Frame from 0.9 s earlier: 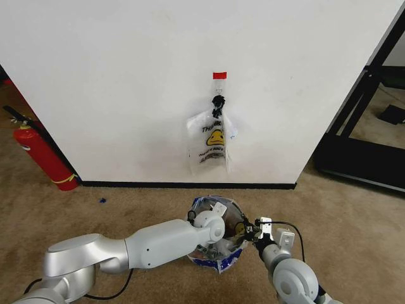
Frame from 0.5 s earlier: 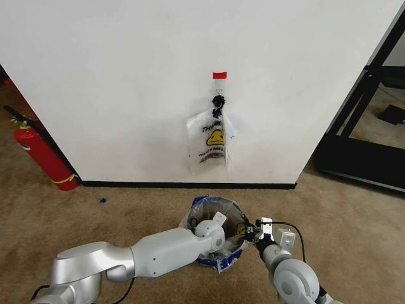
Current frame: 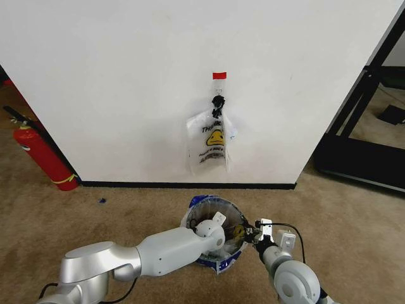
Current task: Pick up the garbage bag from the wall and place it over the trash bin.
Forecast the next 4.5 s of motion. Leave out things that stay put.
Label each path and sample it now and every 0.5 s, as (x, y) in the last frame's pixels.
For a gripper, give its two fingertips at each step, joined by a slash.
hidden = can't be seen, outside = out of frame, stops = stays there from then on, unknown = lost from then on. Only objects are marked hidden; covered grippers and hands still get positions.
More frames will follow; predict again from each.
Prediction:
clear plastic bag with yellow smiley: (215, 231) (215, 228) (215, 227) (212, 225) (211, 221) (213, 219) (217, 218) stops
red trash bin with blue rim: (215, 232) (217, 231) (216, 230) (214, 228) (213, 225) (216, 222) (219, 222) stops
robot's left gripper: (206, 236)/(206, 236) (211, 233)/(211, 233) (224, 220)/(224, 220) (209, 191)/(210, 191) (173, 189)/(173, 189) (175, 201)/(175, 201) (171, 206)/(181, 208) (163, 208)/(187, 213) (132, 184)/(159, 187) (119, 204)/(148, 205)
robot's right gripper: (245, 224)/(245, 224) (246, 224)/(246, 224) (246, 224)/(246, 224) (243, 221)/(243, 221) (242, 215)/(242, 215) (245, 214)/(245, 214) (252, 218)/(243, 215) (268, 217)/(247, 213) (321, 212)/(291, 210) (339, 228)/(303, 225)

